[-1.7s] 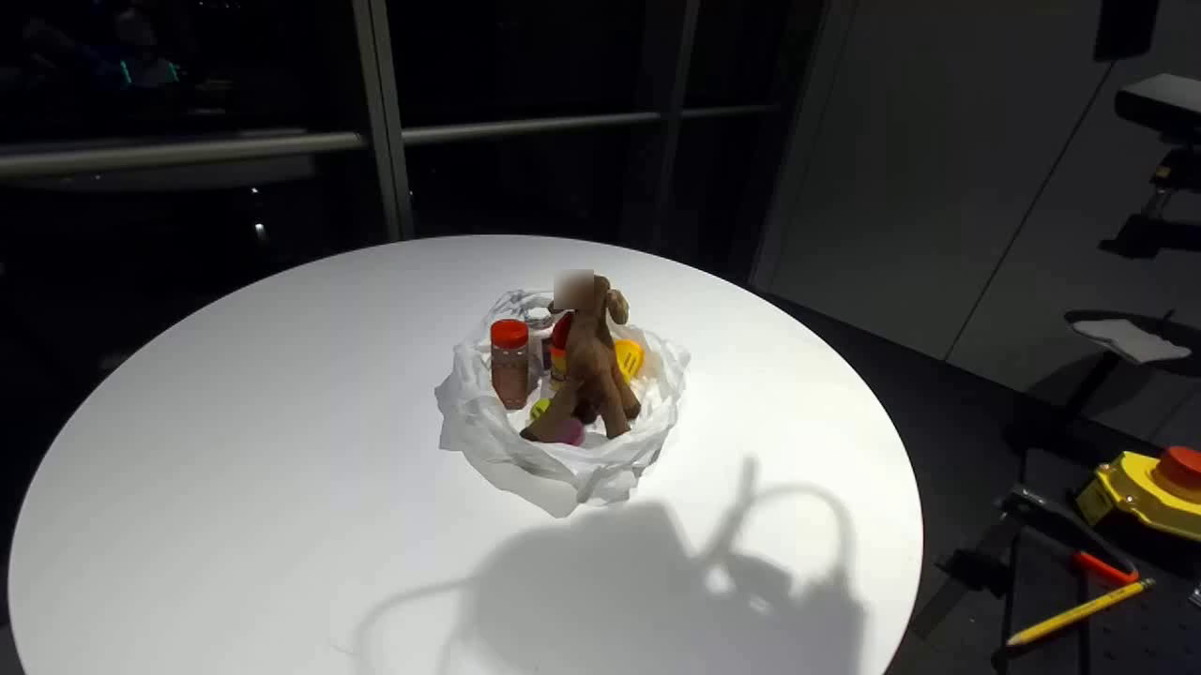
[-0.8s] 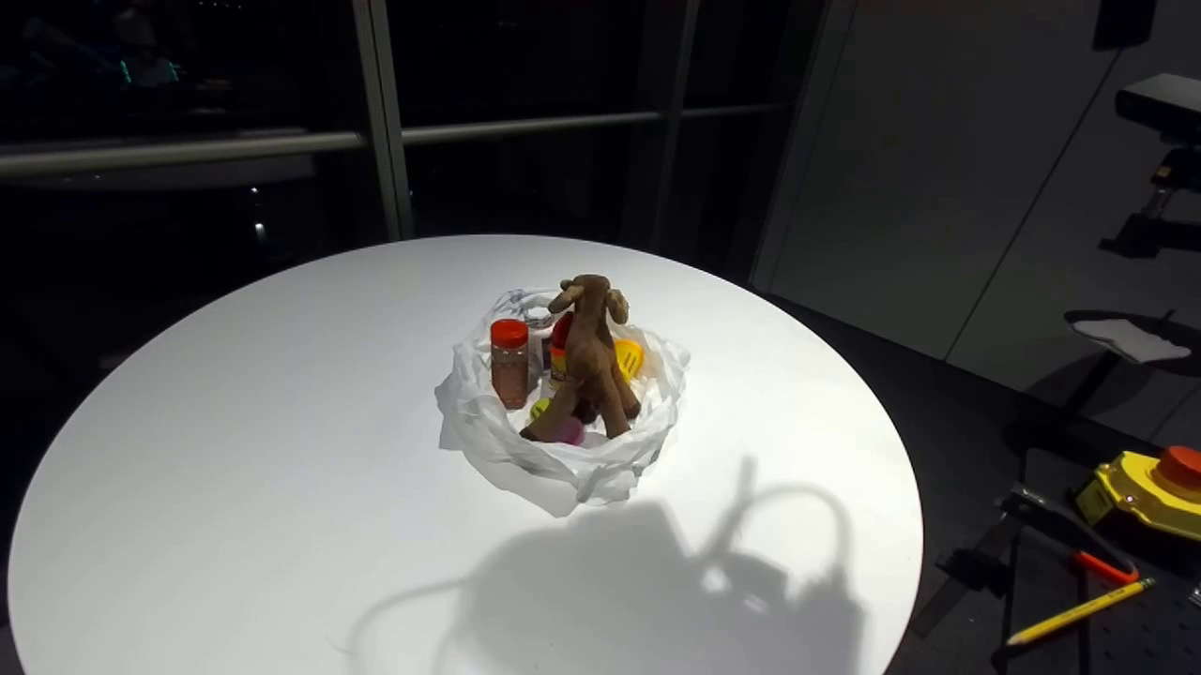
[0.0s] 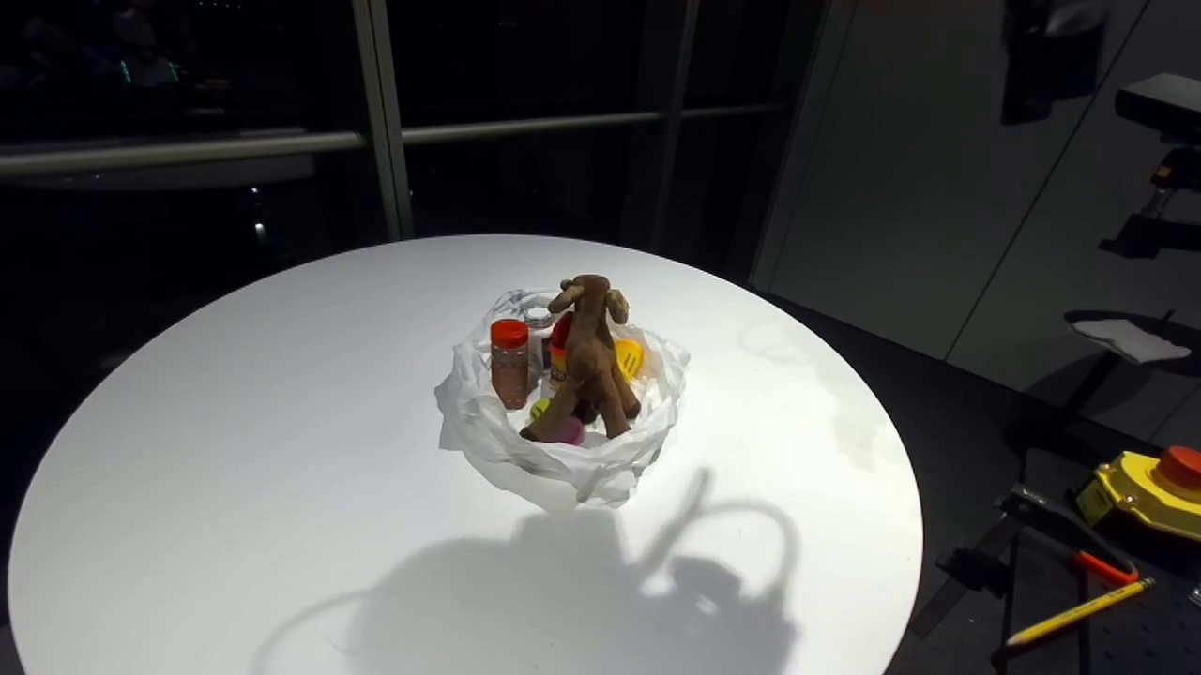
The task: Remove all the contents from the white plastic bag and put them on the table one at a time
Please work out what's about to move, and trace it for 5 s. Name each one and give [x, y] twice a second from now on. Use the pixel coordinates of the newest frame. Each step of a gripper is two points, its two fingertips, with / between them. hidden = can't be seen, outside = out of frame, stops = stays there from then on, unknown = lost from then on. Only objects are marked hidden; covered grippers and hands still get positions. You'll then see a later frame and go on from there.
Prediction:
brown plush moose: [585, 364] [585, 364] [585, 364] [585, 364] [585, 364] [601, 320] [620, 269] [668, 226] [775, 256] [782, 312] [771, 321]
gripper: [1021, 122]/[1050, 105] [770, 249]/[694, 269] [708, 314]/[624, 335] [660, 339]/[581, 353] [629, 345]/[559, 357] [597, 360]/[570, 365] [577, 328]/[570, 329] [682, 202]/[675, 204] [795, 247]/[789, 249] [799, 310]/[793, 311] [783, 303]/[778, 304]

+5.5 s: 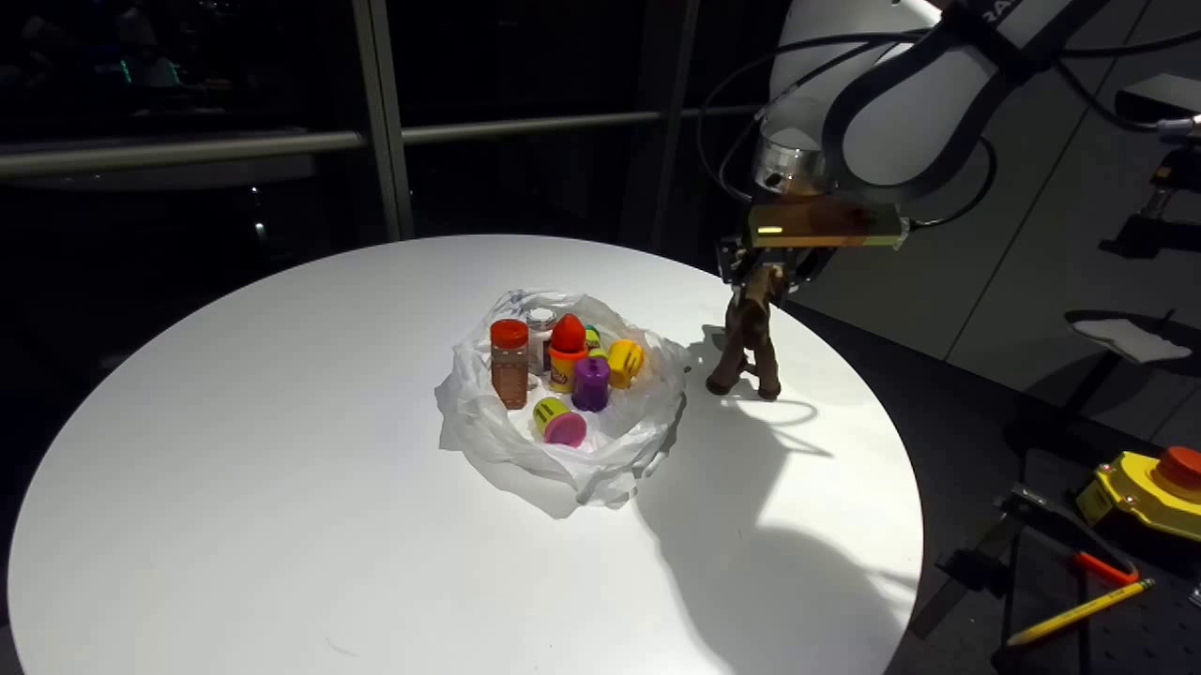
brown plush moose: [749, 330] [705, 332] stops
spice jar with red lid: [510, 364] [510, 364] [510, 364] [510, 364] [510, 364] [511, 364] [517, 363] [522, 338] [499, 298] [460, 380] [437, 515]
gripper: [777, 304]/[742, 305] [748, 248]/[677, 258] [632, 284]/[551, 287] [588, 339]/[513, 350] [558, 337]/[491, 358] [540, 327]/[474, 348] [537, 344]/[497, 359] [539, 326]/[504, 338] [522, 246]/[479, 257] [478, 341]/[423, 366] [446, 500]/[397, 543]

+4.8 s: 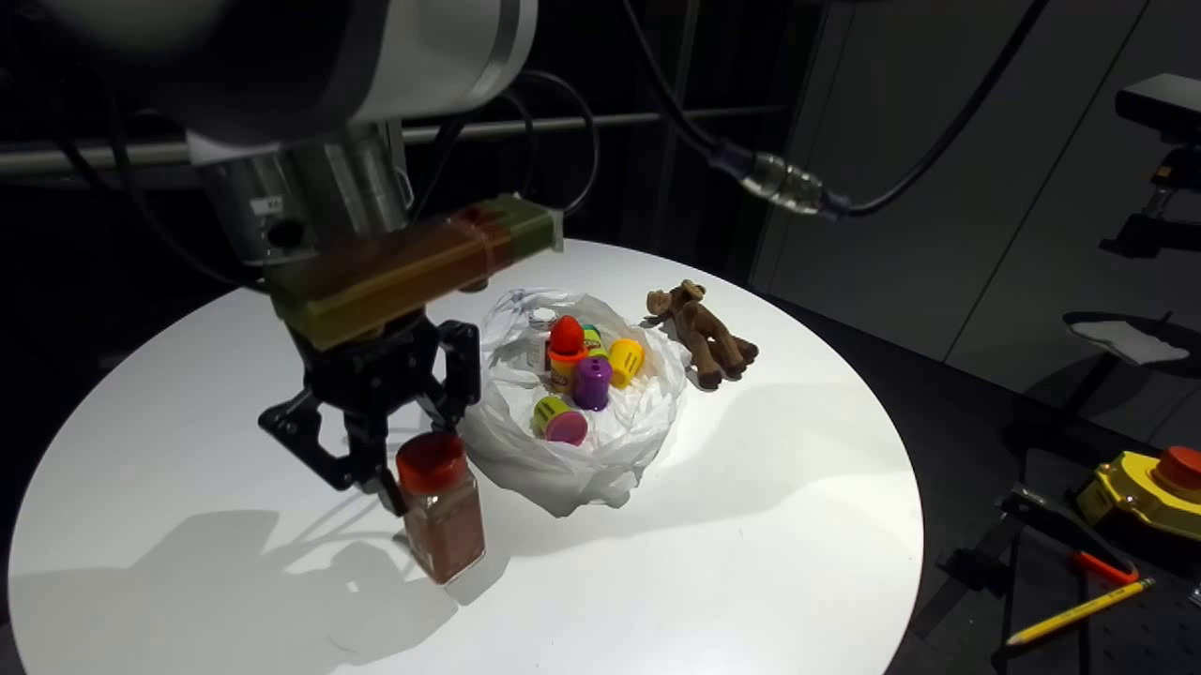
spice jar with red lid: [441, 508] [431, 525] [422, 540] stops
red toy strawberry: [567, 334] [566, 335] [565, 336] [565, 336] [565, 336] [565, 335] [564, 320] [590, 289] [668, 322] [761, 415] [790, 433]
gripper: [456, 458]/[405, 497] [441, 502]/[391, 548] [462, 431]/[377, 498] [545, 328]/[474, 365] [600, 329]/[534, 348] [592, 341]/[547, 351] [584, 333]/[550, 339] [607, 278]/[570, 284] [689, 326]/[653, 334] [797, 430]/[764, 443] [817, 430]/[779, 442]

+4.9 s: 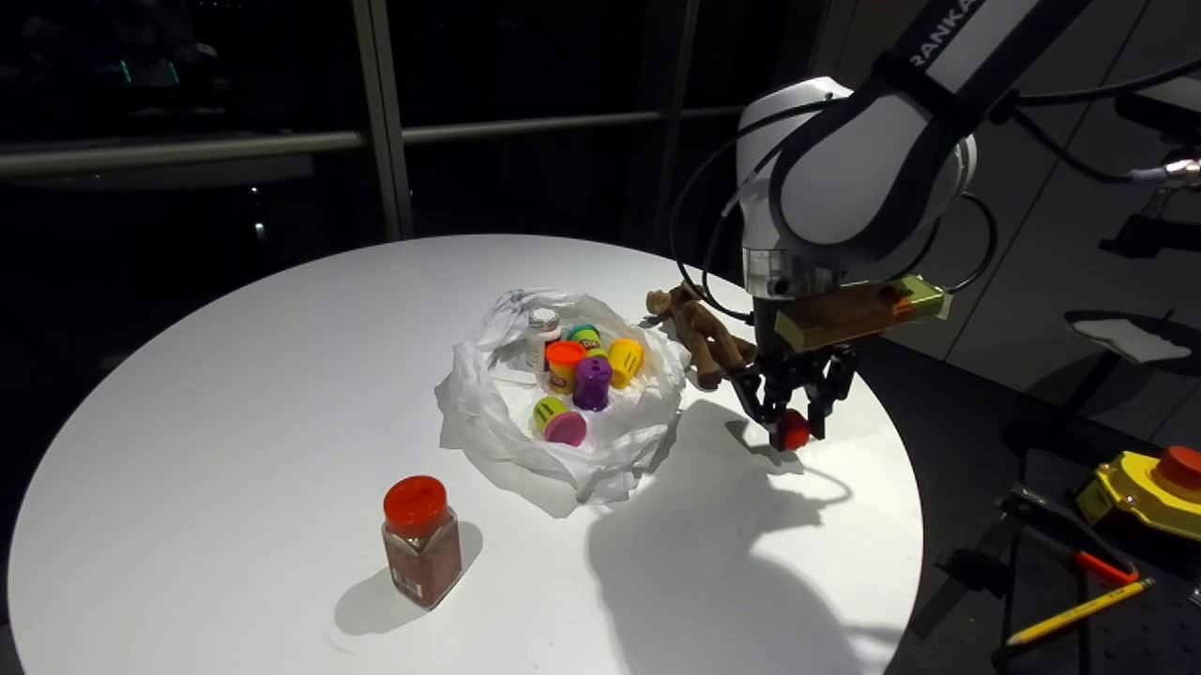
gripper: [816, 436]/[782, 447] [814, 386]/[749, 401] [737, 303]/[663, 305] [672, 338]/[609, 364] [635, 349]/[578, 378] [629, 355]/[573, 382] [607, 366]/[578, 379] [590, 376]/[589, 376] [600, 359]/[572, 369] [617, 346]/[556, 364] [628, 358]/[565, 378]

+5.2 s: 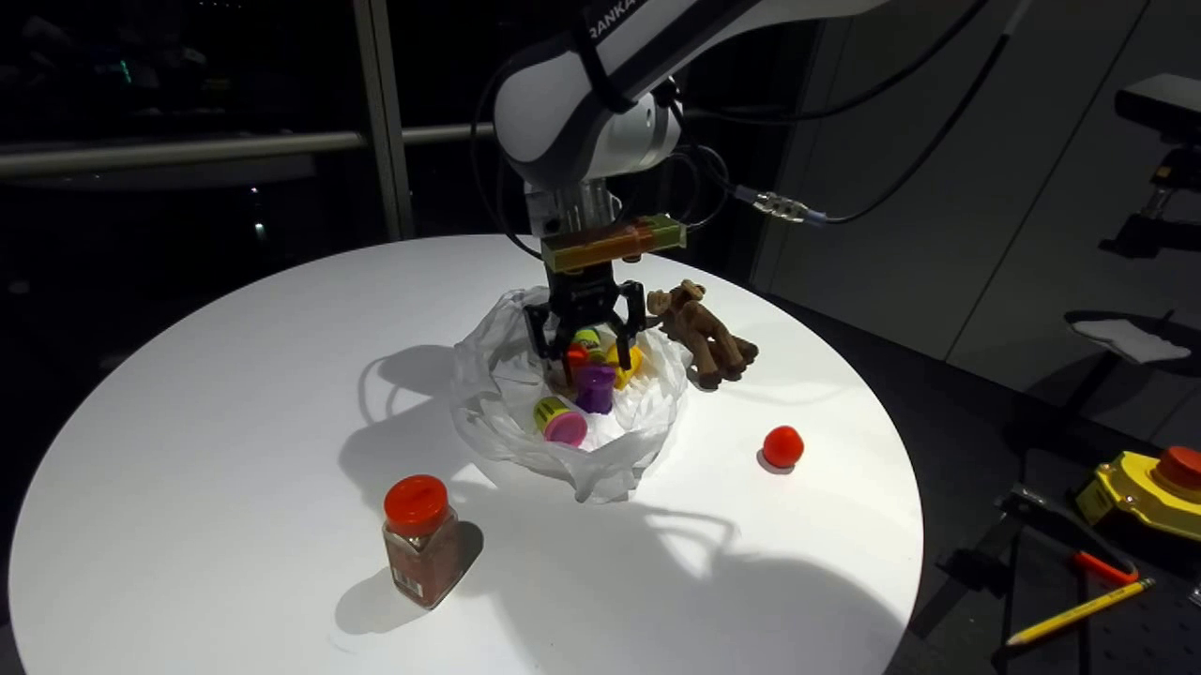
purple plastic shaker: [595, 388] [594, 365] [595, 347] [609, 360] [598, 478] [580, 591] hidden [589, 653] stops
gripper: [627, 367]/[573, 384] [625, 383]/[591, 395] [624, 328]/[588, 338] [652, 285]/[610, 297] [639, 452]/[598, 495] [620, 602]/[596, 672] [600, 590]/outside [582, 427]/[526, 515] [612, 345]/[549, 385] [620, 372]/[560, 407] [618, 373]/[559, 408]

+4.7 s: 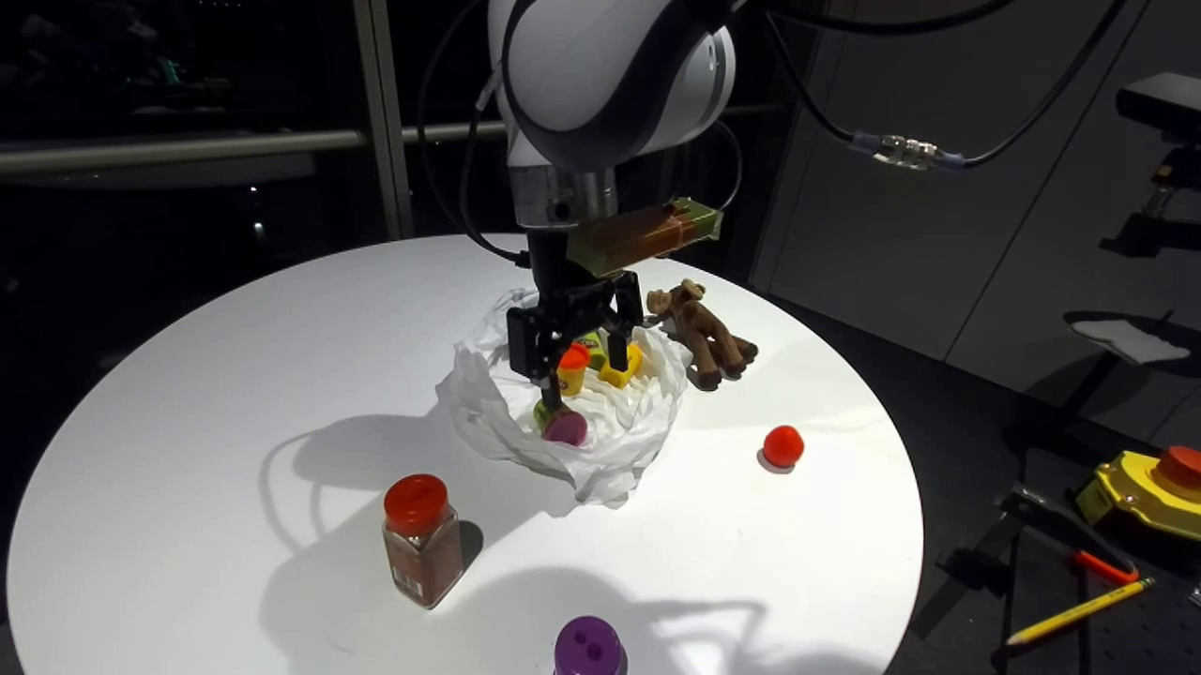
Play-Doh tub with orange lid: [569, 369] [569, 369] [569, 369] [570, 369] [570, 369] [608, 354] [646, 338] [717, 384] [733, 493] [719, 541] [710, 540]
gripper: [618, 370]/[558, 405] [613, 379]/[555, 413] [611, 367]/[553, 398] [614, 345]/[557, 368] [596, 365]/[555, 380] [571, 374]/[539, 386] [630, 334]/[597, 350] [744, 369]/[713, 392] [756, 495]/[730, 528] [726, 535]/[699, 569] [710, 455]/[655, 510]

